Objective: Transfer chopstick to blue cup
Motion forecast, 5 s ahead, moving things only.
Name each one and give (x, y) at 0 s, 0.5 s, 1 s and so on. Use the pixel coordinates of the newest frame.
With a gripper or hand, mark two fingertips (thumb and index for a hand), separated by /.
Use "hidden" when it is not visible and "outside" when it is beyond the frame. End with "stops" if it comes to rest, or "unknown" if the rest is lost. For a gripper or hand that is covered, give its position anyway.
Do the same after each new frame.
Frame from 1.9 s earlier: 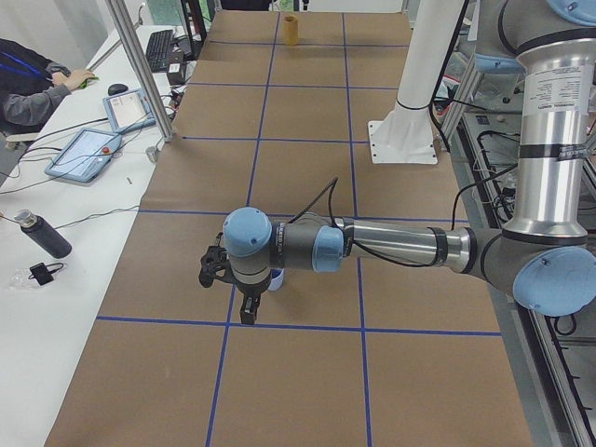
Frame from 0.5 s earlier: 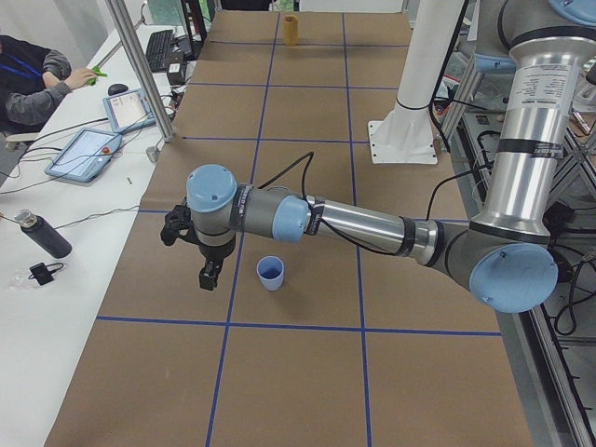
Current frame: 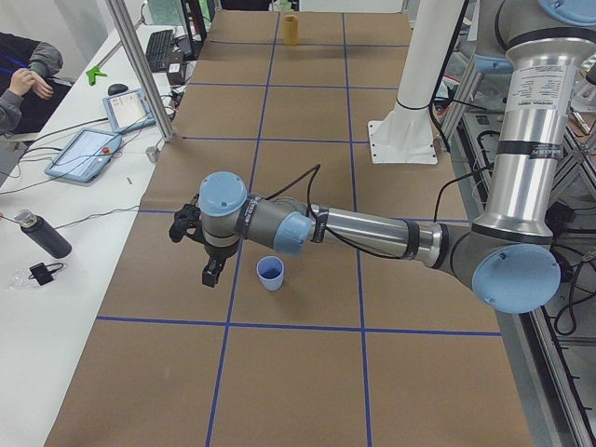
blue cup: (270, 273) (270, 273) (270, 273) (270, 273) (270, 273) (267, 260) (259, 223) (255, 179) (264, 154) (279, 142) (294, 130)
hand on the left: (31, 75)/(35, 80) (32, 79)/(38, 86) (33, 84)/(40, 91) (34, 85)/(40, 92) (36, 83)/(43, 90) stops
hand on the right: (39, 81)/(49, 94) (39, 87)/(49, 100) (39, 94)/(49, 107) stops
robot's left gripper: (213, 281)/(228, 251) (235, 282)/(246, 253) (255, 288)/(262, 261) (263, 292)/(270, 267) (267, 290)/(269, 285) (269, 277)/(269, 275) (260, 241)/(261, 239) (251, 179)/(251, 178) (274, 136)/(274, 135) (292, 129)/(292, 129) (295, 136)/(295, 135)
robot's right gripper: (292, 12)/(289, 5) (287, 28)/(286, 20) (286, 33)/(287, 25) stops

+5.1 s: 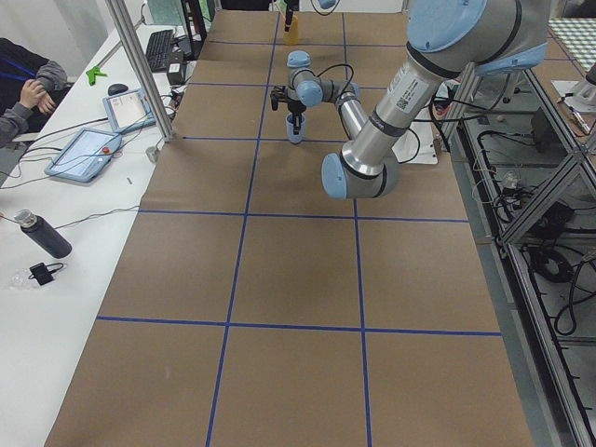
robot's left gripper: (295, 137)/(295, 136) (293, 131)/(293, 122) (268, 136)/(272, 119) (214, 190)/(227, 171) (172, 279)/(196, 254) (192, 343)/(219, 313) (200, 351)/(226, 320) stops
robot's right gripper: (286, 34)/(287, 26) (286, 34)/(287, 26) (286, 34)/(287, 26) (288, 30)/(287, 23) (288, 19)/(287, 11) (285, 11)/(285, 2) (279, 12)/(279, 3) (275, 11)/(276, 4) (274, 13)/(275, 7) (274, 10)/(274, 10) outside

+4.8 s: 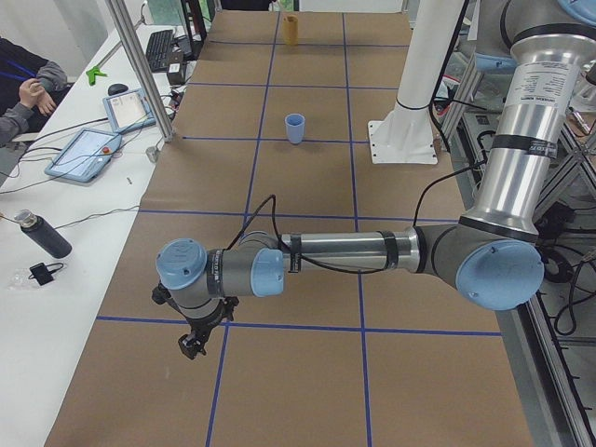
pink chopstick: hidden hidden hidden hidden (270, 30) (276, 58) (280, 82) (284, 93) (289, 104) (292, 112) (292, 112)
robot's left gripper: (203, 352)/(229, 321) (203, 352)/(229, 321) (203, 351)/(228, 320) (214, 348)/(228, 312) (223, 341)/(231, 304) stops
robot's right gripper: (274, 5)/(274, 4) outside outside outside (252, 12)/(253, 11) (259, 39)/(260, 39) (268, 62)/(269, 62) (274, 77)/(276, 76) (280, 87)/(281, 86) (275, 86)/(283, 81) (258, 61)/(267, 50)

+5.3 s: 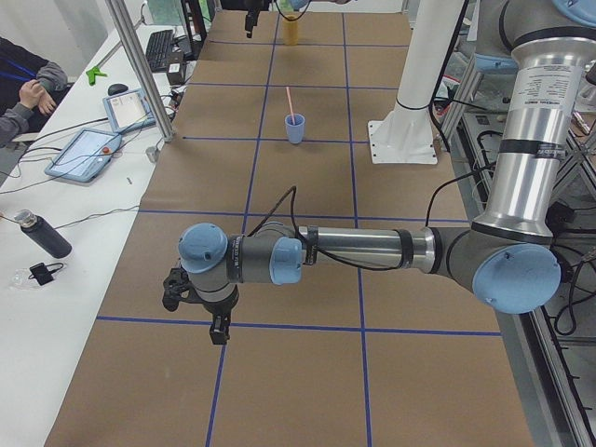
robot's left gripper: (225, 338)/(231, 302) (224, 332)/(231, 297) (228, 335)/(237, 299) (236, 331)/(245, 295) stops
robot's right gripper: (250, 41)/(255, 30) (263, 22)/(263, 12) (288, 14)/(287, 6) (297, 16)/(297, 8) stops

